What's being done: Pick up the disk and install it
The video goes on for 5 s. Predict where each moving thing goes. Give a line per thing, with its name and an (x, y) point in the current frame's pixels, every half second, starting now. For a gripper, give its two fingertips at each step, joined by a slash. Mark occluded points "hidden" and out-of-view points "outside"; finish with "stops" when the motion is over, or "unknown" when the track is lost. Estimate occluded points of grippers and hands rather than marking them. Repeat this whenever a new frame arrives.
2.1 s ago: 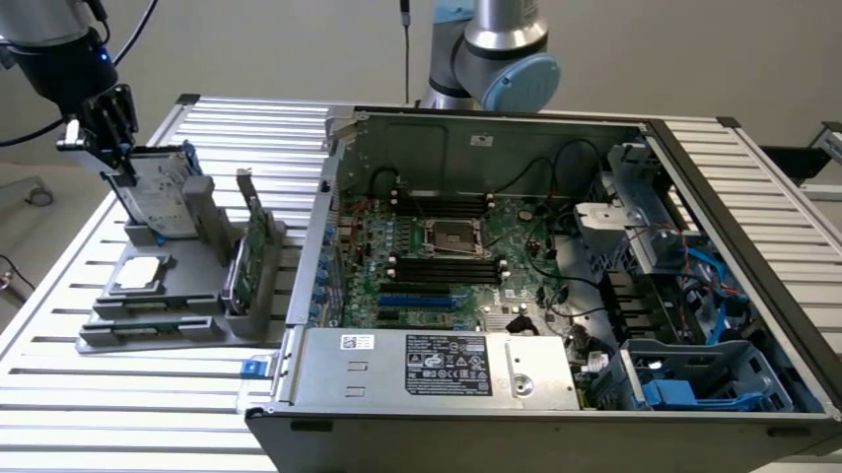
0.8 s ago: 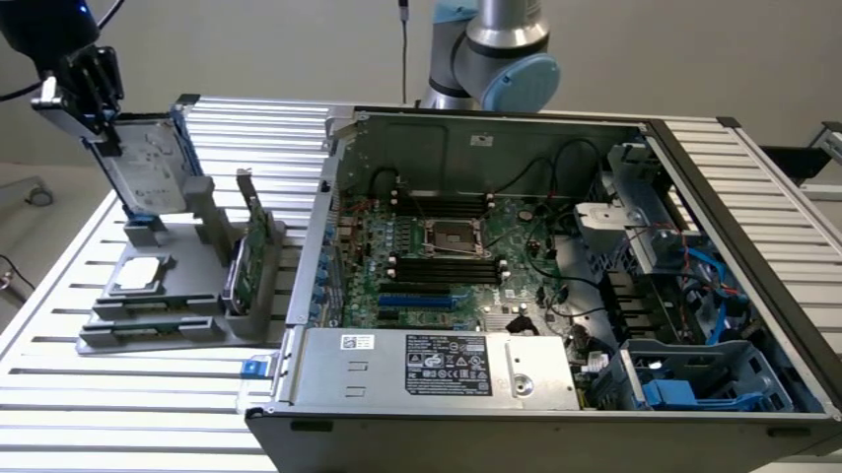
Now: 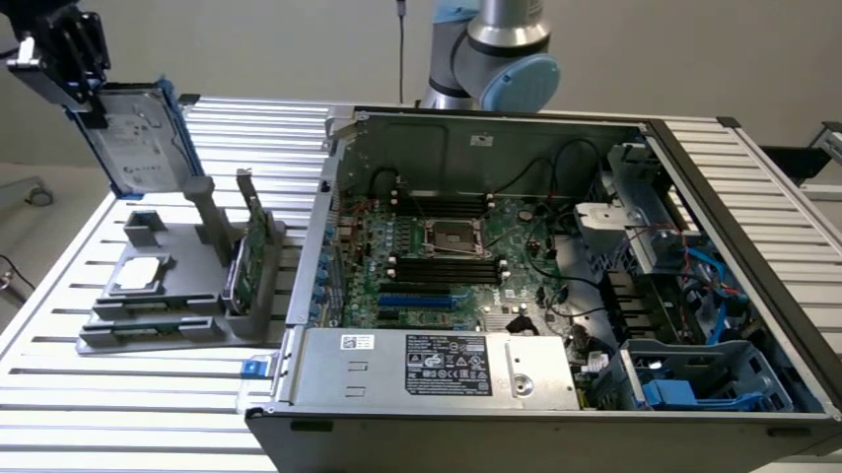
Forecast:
hard disk in blue caddy: (141, 142) (134, 124) (130, 107) (139, 95) (153, 85) (170, 76) (187, 66) (205, 59) (224, 56) (242, 53) (260, 57)
gripper: (106, 115)/(99, 126) (97, 97)/(89, 108) (91, 79)/(83, 89) (105, 67)/(97, 77) (120, 55)/(112, 65) (138, 46)/(131, 56) (155, 33)/(148, 43) (171, 25)/(165, 35) (189, 17)/(184, 26) (209, 20)/(205, 29) (230, 25)/(226, 35)

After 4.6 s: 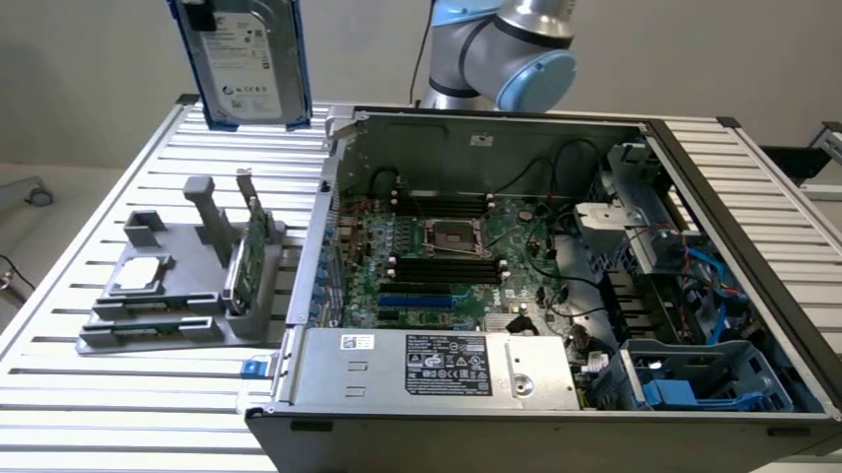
hard disk in blue caddy: (246, 53) (264, 58) (284, 64) (307, 70) (332, 74) (357, 79) (380, 83) (404, 87) (429, 92) (456, 97) (481, 102)
gripper: (213, 21)/(209, 30) (234, 26)/(230, 36) (255, 32)/(251, 42) (277, 37)/(275, 48) (300, 42)/(299, 53) (324, 47)/(324, 58) (349, 51)/(350, 63) (374, 56)/(376, 67) (400, 60)/(403, 72) (425, 64)/(429, 76) (452, 67)/(457, 80)

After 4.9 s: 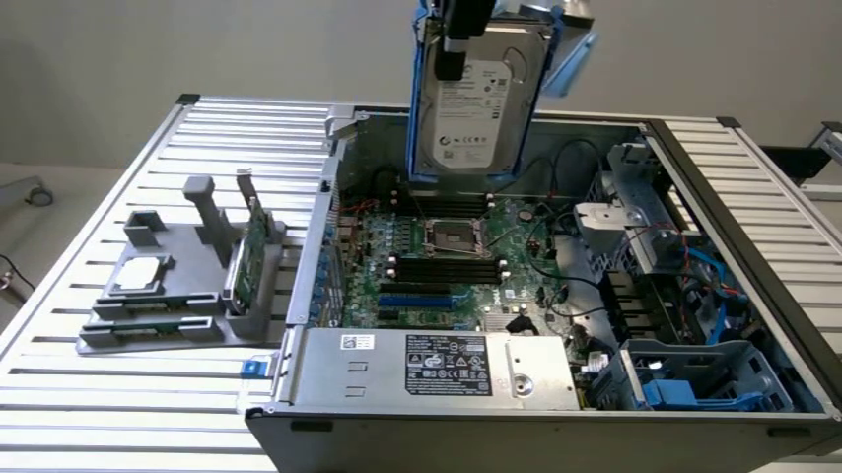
hard disk in blue caddy: (476, 101) (503, 106) (526, 112) (544, 121) (563, 129) (578, 140) (588, 155) (601, 165) (615, 174) (630, 183) (645, 191)
gripper: (446, 67)/(451, 79) (473, 71)/(479, 83) (500, 75)/(507, 88) (527, 81)/(536, 95) (536, 92)/(546, 107) (541, 104)/(552, 120) (549, 116)/(560, 133) (560, 127)/(572, 145) (574, 136)/(587, 155) (589, 144)/(603, 164) (605, 153)/(620, 174)

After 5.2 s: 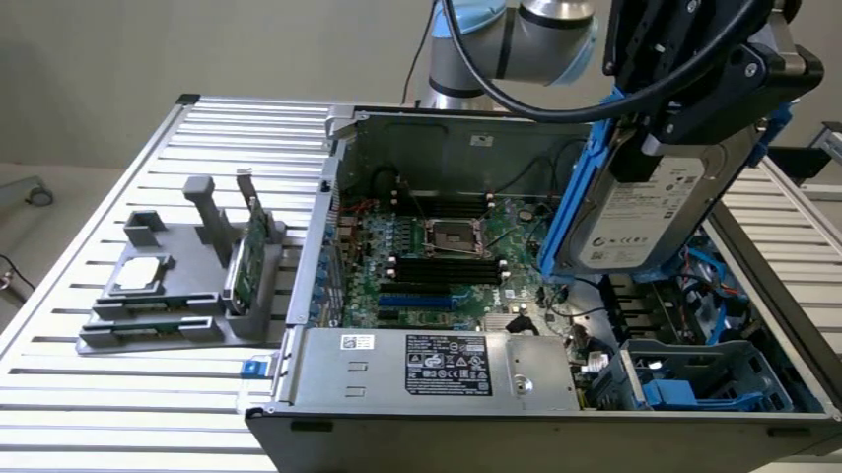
hard disk in blue caddy: (651, 194) (657, 197) (663, 199) (668, 201) (678, 210) (688, 222) (698, 233) (708, 244) (729, 249) (741, 254) (747, 260)
gripper: (611, 156)/(627, 177) (620, 159)/(636, 181) (620, 159)/(637, 181) (624, 160)/(641, 181) (643, 164)/(660, 186) (655, 173)/(673, 196) (664, 188)/(684, 213) (671, 200)/(692, 226) (693, 207)/(714, 233) (710, 214)/(732, 241) (713, 220)/(735, 247)

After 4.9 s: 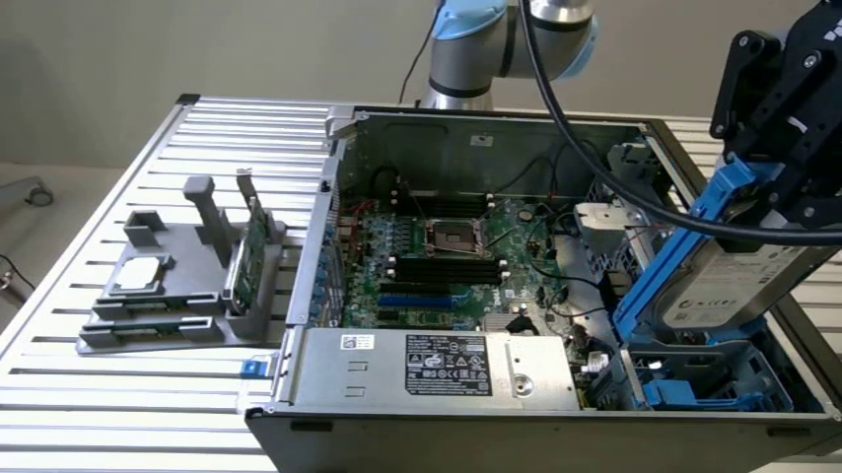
hard disk in blue caddy: (746, 259) (753, 264) (759, 269) (766, 276) (768, 283) (768, 290) (769, 297) (770, 304) (771, 308) stops
gripper: (712, 219)/(734, 245) (720, 225)/(742, 251) (726, 228)/(747, 255) (732, 233)/(754, 260) (738, 240)/(760, 267) (742, 254)/(764, 283) (744, 264)/(766, 293) (743, 263)/(764, 293) (743, 265)/(764, 295) (746, 273)/(766, 304) (741, 275)/(761, 306)

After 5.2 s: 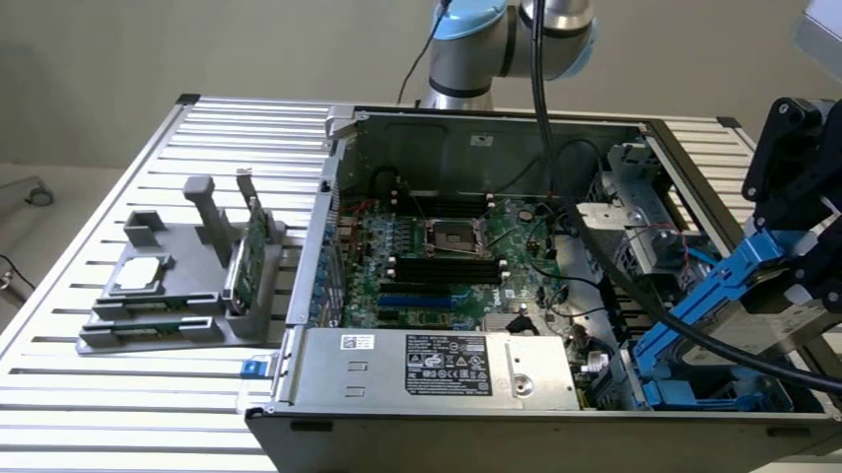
hard disk in blue caddy: (767, 313) (765, 315) (763, 317) (761, 319) (758, 320) (755, 322) (751, 323) (747, 323) (743, 323) (738, 323) (734, 325)
gripper: (739, 274)/(759, 305) (738, 275)/(757, 305) (737, 279)/(756, 310) (732, 282)/(750, 313) (729, 284)/(747, 315) (726, 286)/(744, 317) (721, 290)/(738, 321) (716, 291)/(733, 321) (712, 290)/(728, 320) (706, 292)/(722, 321) (703, 294)/(718, 323)

